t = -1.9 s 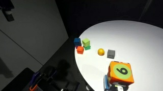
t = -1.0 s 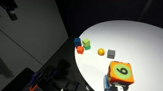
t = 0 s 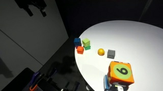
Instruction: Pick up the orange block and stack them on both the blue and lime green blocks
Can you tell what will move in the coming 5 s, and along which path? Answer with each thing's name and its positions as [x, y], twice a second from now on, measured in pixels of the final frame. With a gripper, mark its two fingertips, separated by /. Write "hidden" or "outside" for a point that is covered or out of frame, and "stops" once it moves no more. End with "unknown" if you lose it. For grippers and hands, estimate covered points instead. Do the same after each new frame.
gripper: [44, 17]/[32, 16] [56, 18]/[45, 17] [65, 21]/[54, 21] [71, 24]/[60, 24] [70, 24]/[60, 25] [72, 29]/[61, 29] [75, 35]/[65, 35] [79, 40]/[69, 39] [81, 45]/[72, 44] [83, 49]/[74, 47] [84, 50]/[75, 48]

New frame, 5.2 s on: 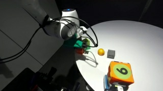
orange block: [80, 50] [80, 50] [80, 50] [80, 49] [80, 47] [79, 44] [79, 41] [79, 38] [80, 37] stops
gripper: [84, 50]/[76, 48] [85, 50]/[76, 49] [84, 52]/[78, 50] [83, 51]/[78, 50] [83, 48]/[78, 47] [82, 45]/[76, 44] [82, 41]/[76, 40] [82, 38]/[77, 38] [83, 38]/[77, 37] [84, 37]/[78, 37] [84, 38]/[78, 38]

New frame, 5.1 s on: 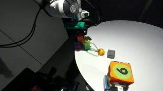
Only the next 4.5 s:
gripper: [84, 38]/[78, 38] [84, 38]/[78, 38] [85, 37]/[76, 37] [86, 35]/[76, 35] [84, 34]/[75, 34] [83, 35]/[73, 34] [79, 37]/[68, 36] [76, 37]/[65, 36] [74, 36]/[62, 35] [72, 35]/[60, 34]

